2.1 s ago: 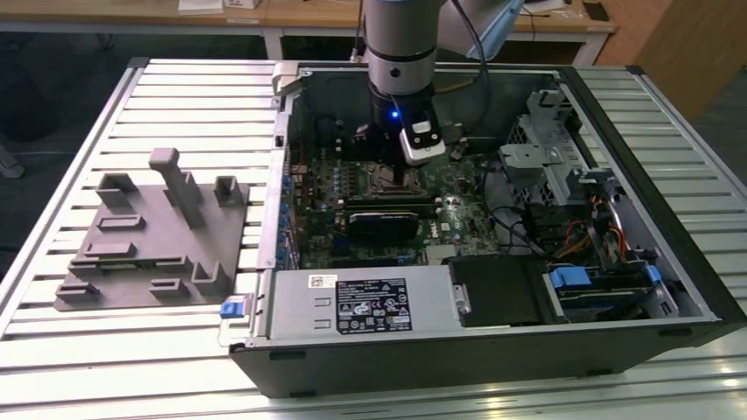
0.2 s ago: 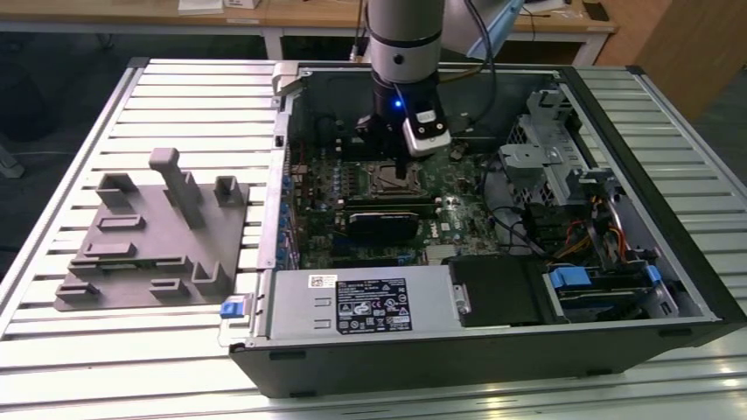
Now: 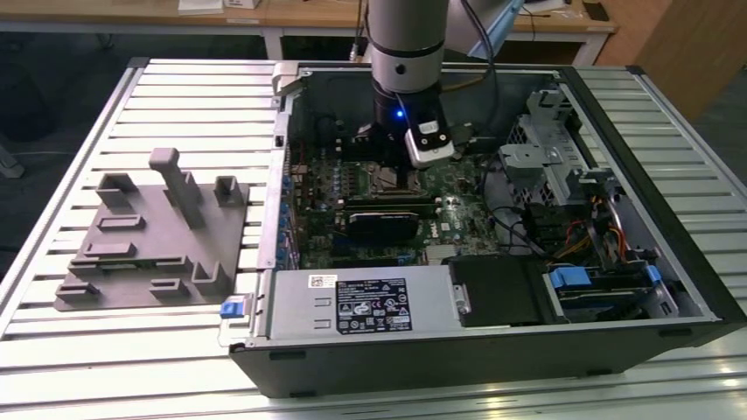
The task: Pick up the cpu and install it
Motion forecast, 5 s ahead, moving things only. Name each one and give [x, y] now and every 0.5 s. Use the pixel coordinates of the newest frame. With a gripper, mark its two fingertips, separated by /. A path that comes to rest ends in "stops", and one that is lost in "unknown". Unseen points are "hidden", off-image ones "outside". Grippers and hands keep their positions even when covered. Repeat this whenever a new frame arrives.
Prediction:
metal CPU socket lever: [404, 181] [403, 182] [399, 183] [395, 185] [392, 187] [390, 188] stops
gripper: [403, 188]/[402, 188] [402, 189]/[402, 189] [396, 191]/[396, 191] [391, 193]/[390, 193] [383, 195]/[383, 195] [378, 194]/[378, 194] stops

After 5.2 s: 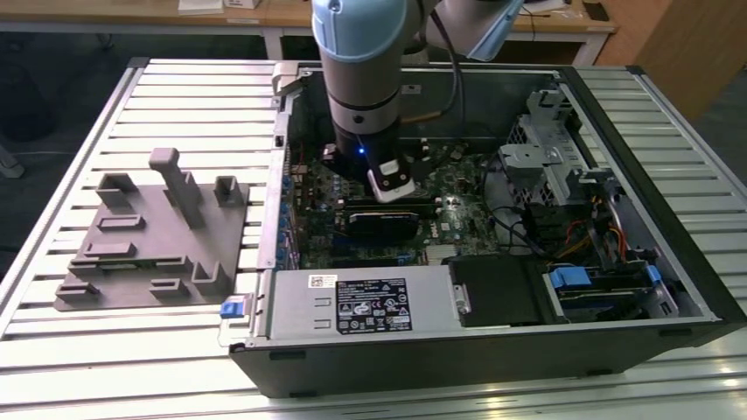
gripper: [372, 195]/[371, 195] [370, 194]/[370, 194] [370, 194]/[370, 194] [370, 188]/[370, 188] [371, 184]/[370, 184] [371, 180]/[370, 180] [371, 176]/[371, 176] [376, 176]/[376, 176] [379, 175]/[379, 175] [386, 175]/[385, 175] [388, 178]/[388, 177]

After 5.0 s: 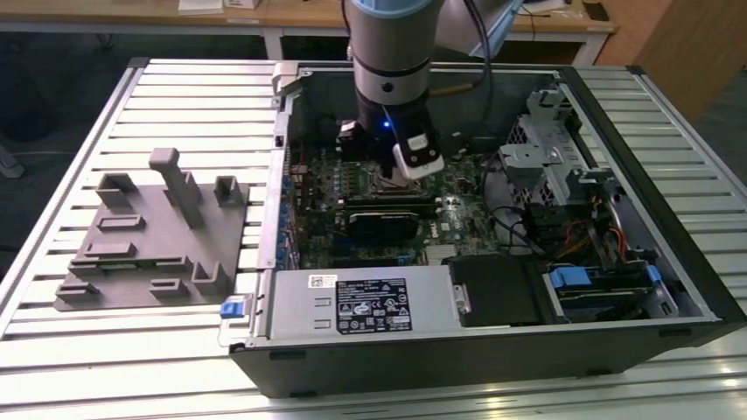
gripper: [388, 178]/[388, 177] [390, 182]/[389, 182] [388, 187]/[387, 187] [384, 190]/[384, 190] [380, 194]/[379, 194] [377, 192]/[377, 192] stops

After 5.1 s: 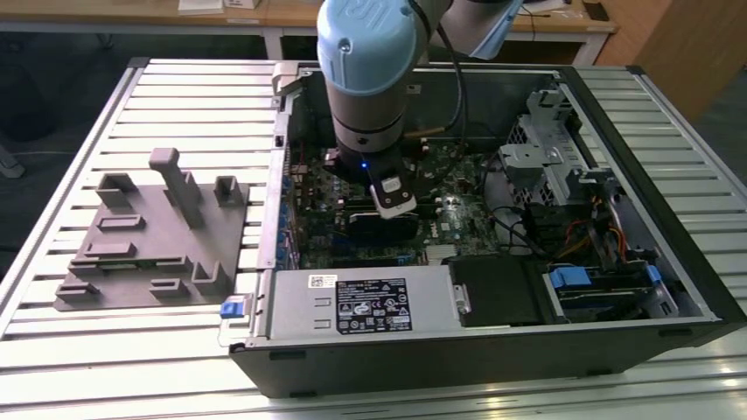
gripper: [372, 195]/[372, 195] [372, 187]/[372, 187] [373, 179]/[373, 179] [374, 175]/[373, 175] [377, 173]/[377, 173] [382, 174]/[382, 173] [385, 175]/[384, 175] [388, 180]/[387, 180] [388, 185]/[388, 185] [386, 189]/[385, 189] [381, 192]/[380, 192]

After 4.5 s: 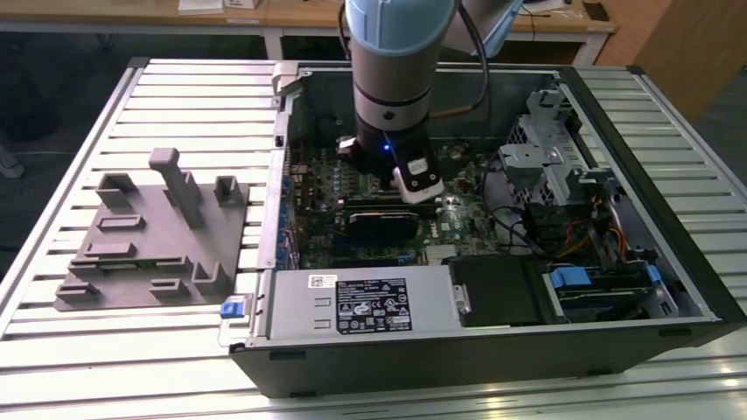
gripper: [386, 189]/[385, 189] [381, 192]/[380, 192] [376, 191]/[376, 191] [376, 192]/[375, 192] [375, 195]/[375, 195] [371, 197]/[371, 197] [369, 196]/[368, 196] stops

